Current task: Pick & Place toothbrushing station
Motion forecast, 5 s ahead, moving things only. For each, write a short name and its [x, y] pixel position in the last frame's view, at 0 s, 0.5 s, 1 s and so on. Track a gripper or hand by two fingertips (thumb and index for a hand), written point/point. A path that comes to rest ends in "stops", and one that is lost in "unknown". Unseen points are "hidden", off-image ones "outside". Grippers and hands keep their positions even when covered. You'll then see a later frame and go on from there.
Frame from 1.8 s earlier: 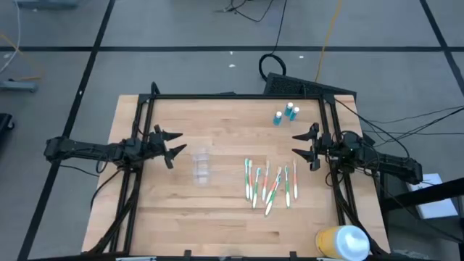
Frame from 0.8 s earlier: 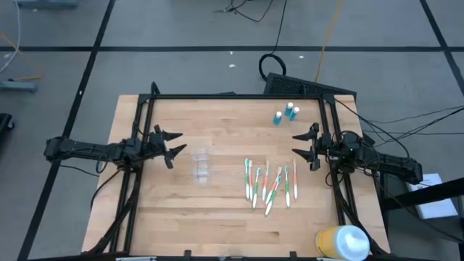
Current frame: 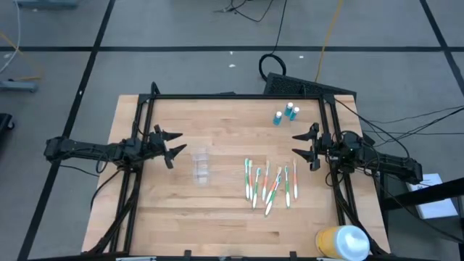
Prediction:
passer-by's hand: outside outside outside outside outside outside outside outside [111, 37]/[117, 37] [77, 51]/[84, 50] outside
robot's right gripper: [290, 152]/[290, 141] [291, 150]/[290, 141] [291, 150]/[290, 141] [289, 128]/[297, 118] [293, 113]/[303, 108] [294, 112]/[304, 110] [294, 111]/[304, 109] [293, 111]/[303, 108] [292, 112]/[302, 109] [292, 119]/[302, 115] [288, 129]/[297, 125]

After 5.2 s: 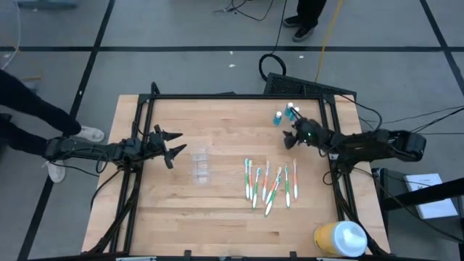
small blue bottle with white cap: [277, 119] [277, 119] [277, 119] [277, 119] [277, 119] [276, 119] [274, 120] [269, 120] [259, 128] [250, 143] [243, 155]
robot's right gripper: [283, 131]/[290, 126] [280, 129]/[288, 122] [274, 125]/[282, 119] [270, 123]/[278, 116] [271, 122]/[277, 117] [272, 121]/[276, 118] [272, 119]/[275, 117] [266, 119]/[269, 116] [252, 132]/[254, 129] [239, 154]/[239, 149] [239, 160]/[239, 155]

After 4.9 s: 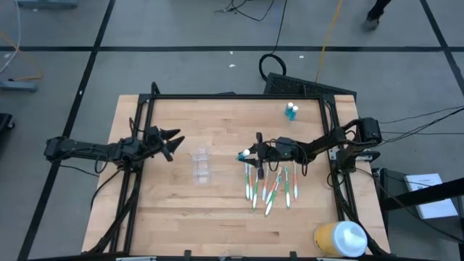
small blue bottle with white cap: [243, 155] [243, 156] [243, 158] [244, 158] [244, 158] [244, 158] [233, 156] [219, 152] [205, 149] [202, 154] [199, 159]
robot's left gripper: [180, 131]/[184, 137] [199, 136]/[203, 146] [234, 147]/[236, 159] [244, 149]/[245, 162] [247, 149]/[248, 161] [247, 153]/[248, 159] [247, 152]/[248, 157] [231, 137]/[233, 143] [204, 144]/[206, 148] [196, 151]/[199, 155] [198, 154]/[200, 158]

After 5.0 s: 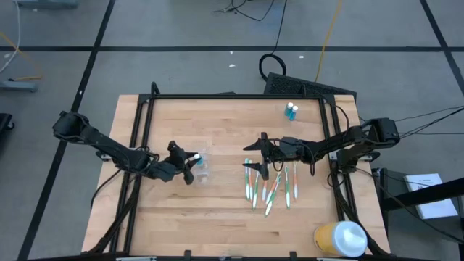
robot's left gripper: [198, 154]/[200, 158] [199, 154]/[201, 158] [198, 154]/[201, 158] [198, 154]/[201, 159] [197, 149]/[203, 159] [192, 138]/[198, 150] [185, 125]/[193, 136] [183, 119]/[192, 129] stops
robot's right gripper: [242, 164]/[243, 150] [242, 164]/[243, 150] [242, 164]/[243, 150] [243, 164]/[243, 151] [243, 165]/[243, 151] [254, 146]/[259, 133] [276, 126]/[287, 118] [284, 124]/[295, 118] [287, 122]/[298, 117] [288, 118]/[300, 114] [287, 115]/[299, 110]

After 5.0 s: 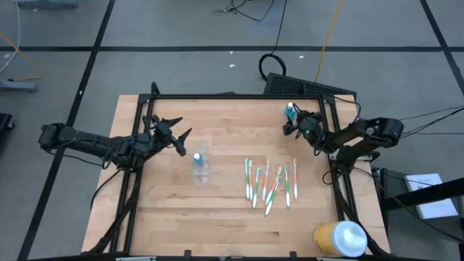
small blue bottle with white cap: [294, 113] [294, 113] [293, 113] [293, 114] [293, 114] [292, 114] [287, 118] [279, 127] [272, 138] [265, 145] [259, 149]
robot's left gripper: [183, 118]/[192, 128] [183, 118]/[192, 128] [183, 118]/[192, 128] [183, 118]/[192, 128] [183, 118]/[192, 128] [183, 118]/[192, 128] [185, 120]/[193, 130] [185, 120]/[193, 130] [191, 123]/[198, 134] [221, 129]/[225, 141] [248, 138]/[249, 151]
robot's right gripper: [287, 115]/[299, 110] [285, 114]/[296, 109] [287, 113]/[298, 107] [288, 114]/[297, 109] [289, 113]/[295, 110] [289, 113]/[295, 110] [284, 117]/[289, 114] [274, 128]/[278, 124] [268, 141]/[270, 136] [258, 148]/[259, 142] [255, 152]/[256, 146]

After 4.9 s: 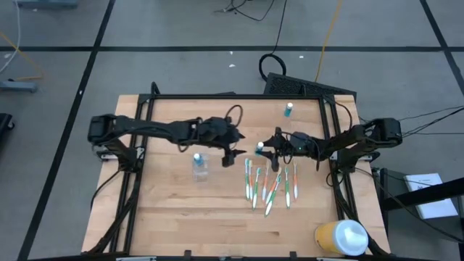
small blue bottle with white cap: [259, 149] [259, 149] [259, 150] [259, 150] [259, 150] [259, 147] [258, 144] [241, 143] [222, 147] [200, 156] [202, 160]
robot's left gripper: [244, 137]/[245, 151] [256, 141]/[257, 154] [258, 142]/[259, 154] [259, 143]/[260, 152] [260, 144]/[261, 150] [261, 145]/[261, 149] [259, 136]/[259, 140] [252, 134]/[253, 138] [213, 145]/[214, 150] [200, 150]/[202, 155] [203, 154]/[204, 159]

